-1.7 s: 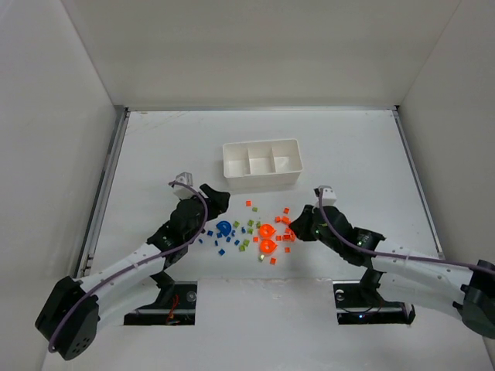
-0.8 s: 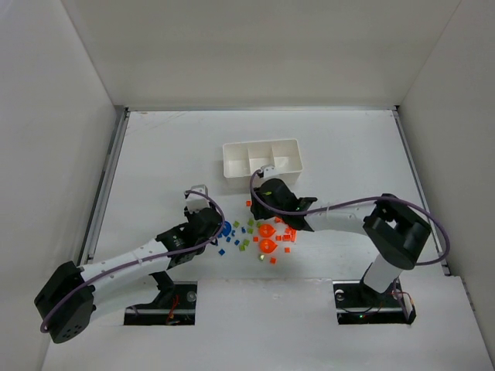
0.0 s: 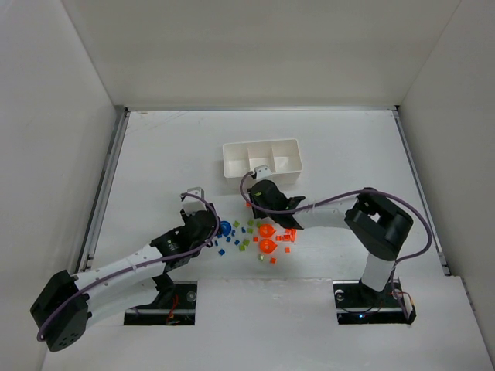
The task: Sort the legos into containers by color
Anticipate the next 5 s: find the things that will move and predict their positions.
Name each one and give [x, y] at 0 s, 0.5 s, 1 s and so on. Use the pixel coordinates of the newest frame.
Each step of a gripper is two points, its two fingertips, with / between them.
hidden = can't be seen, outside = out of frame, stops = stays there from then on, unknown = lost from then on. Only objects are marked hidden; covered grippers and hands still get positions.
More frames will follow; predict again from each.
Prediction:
blue curved lego: [224, 227] [224, 227] [224, 227] hidden hidden hidden [230, 237] [230, 237] hidden hidden hidden
small blue lego: [219, 235] hidden hidden hidden hidden hidden [210, 242] hidden hidden hidden hidden
robot's left gripper: [205, 220]/[218, 218] [205, 221]/[218, 219] [209, 224]/[224, 223] [214, 224]/[230, 223] [215, 223]/[231, 223] [219, 221]/[227, 220] [215, 215]/[222, 214] [220, 193]/[226, 192] [230, 232]/[244, 235] stops
robot's right gripper: [253, 207]/[259, 204] [253, 209]/[256, 208] [262, 196]/[263, 195] [287, 157]/[288, 157] [279, 153]/[293, 153] [277, 167]/[292, 166] [272, 185]/[286, 183] [275, 195]/[288, 193] [271, 197]/[286, 195] stops

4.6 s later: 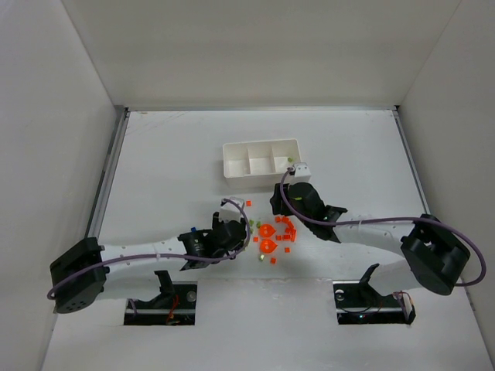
robot's left gripper: [229, 230]/[241, 234] [232, 234]/[240, 237] [232, 232]/[236, 234] [233, 185]/[238, 185] [257, 155]/[262, 155] [261, 153]/[265, 153] [259, 158]/[264, 158] [257, 158]/[264, 157] [254, 154]/[265, 154] [235, 164]/[245, 163] [212, 207]/[221, 206]
robot's right gripper: [271, 200]/[284, 197] [271, 200]/[285, 198] [273, 200]/[286, 198] [302, 179]/[305, 179] [308, 191]/[312, 192] [308, 195]/[314, 196] [308, 196]/[314, 197] [308, 196]/[314, 197] [307, 196]/[314, 197] [270, 217]/[276, 215] [256, 223]/[262, 220]

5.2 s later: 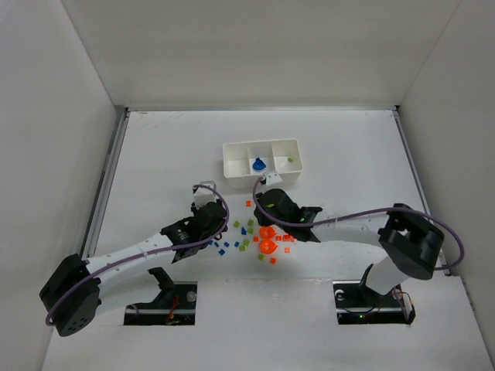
small blue lego: [210, 242] hidden hidden hidden hidden hidden hidden hidden hidden [265, 172] [265, 172]
robot's left gripper: [214, 217]/[223, 217] [203, 235]/[213, 234] [201, 245]/[211, 243] [205, 242]/[215, 241] [207, 239]/[213, 238] [208, 234]/[214, 233] [210, 222]/[216, 221] [226, 176]/[232, 174] [256, 154]/[261, 153] [256, 153]/[267, 151] [228, 178]/[238, 177]
robot's right gripper: [256, 211]/[258, 210] [282, 154]/[284, 154] [279, 153]/[291, 154] [279, 171]/[290, 171] [283, 182]/[294, 182] [282, 182]/[293, 182] [282, 181]/[294, 181] [283, 182]/[294, 182] [284, 182]/[295, 182] [286, 182]/[296, 183] [262, 199]/[268, 197]

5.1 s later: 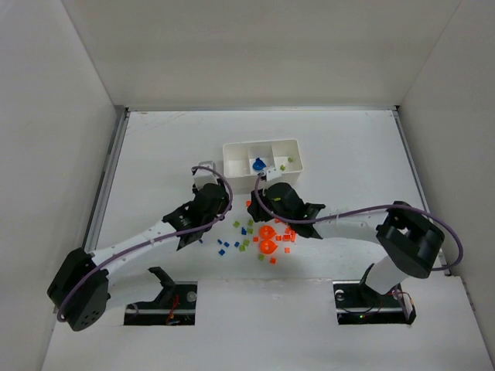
small blue lego: [200, 240] [200, 240] hidden hidden hidden hidden hidden hidden hidden [269, 158] [269, 158]
robot's left gripper: [217, 196]/[226, 195] [200, 216]/[209, 214] [196, 227]/[205, 224] [194, 235]/[204, 231] [196, 238]/[206, 235] [197, 240]/[205, 237] [200, 239]/[204, 237] [214, 216]/[217, 215] [256, 151]/[259, 151] [253, 154]/[264, 152] [206, 191]/[216, 187]
robot's right gripper: [248, 209]/[257, 205] [232, 225]/[241, 219] [233, 225]/[238, 221] [246, 204]/[248, 203] [286, 156]/[289, 156] [278, 157]/[290, 158] [274, 187]/[285, 186] [283, 196]/[294, 195] [284, 201]/[294, 200] [274, 209]/[283, 208] [249, 225]/[257, 223]

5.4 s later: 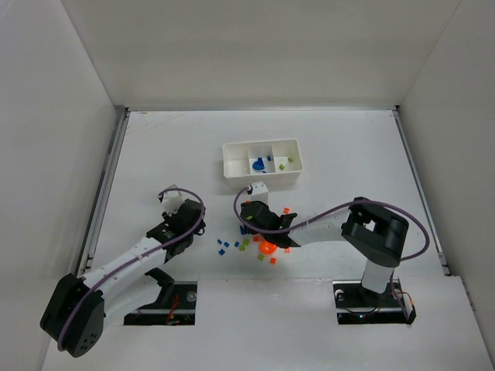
robot's left gripper: [187, 223]/[197, 218] [186, 227]/[196, 222] [186, 229]/[196, 224] [188, 230]/[197, 225] [189, 228]/[198, 224] [194, 227]/[198, 225] [234, 171]/[238, 169] [258, 155]/[268, 153] [231, 172]/[240, 170] [214, 210]/[223, 207] [222, 219]/[231, 216]
robot's right gripper: [244, 220]/[252, 218] [247, 219]/[255, 217] [251, 219]/[255, 218] [276, 169]/[281, 169] [283, 151]/[294, 152] [285, 166]/[297, 166] [294, 200]/[300, 200] [287, 205]/[294, 205] [259, 227]/[265, 224] [248, 232]/[256, 228] [249, 229]/[252, 228]

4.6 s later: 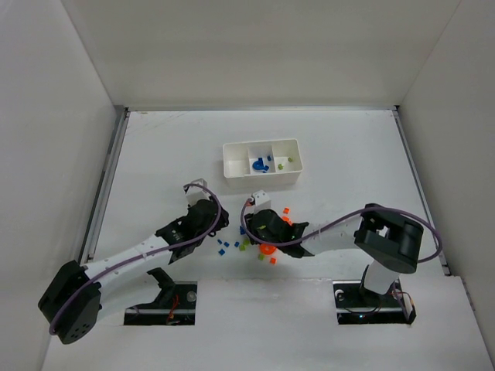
small blue lego: [241, 228] [241, 228] hidden hidden hidden hidden hidden hidden [261, 162] stops
robot's left gripper: [217, 215]/[226, 213] [227, 222]/[236, 219] [234, 222]/[242, 221] [235, 222]/[243, 220] [239, 225]/[246, 224] [243, 218]/[246, 218] [255, 162]/[259, 162] [256, 159]/[264, 157] [228, 189]/[236, 188] [211, 213]/[219, 210] [214, 230]/[222, 229]
robot's right gripper: [246, 230]/[253, 227] [253, 218]/[255, 217] [286, 155]/[289, 155] [281, 155]/[292, 156] [281, 185]/[292, 185] [286, 200]/[297, 200] [284, 205]/[294, 204] [276, 212]/[283, 210] [240, 236]/[251, 230] [240, 231]/[245, 229] [247, 203]/[250, 201]

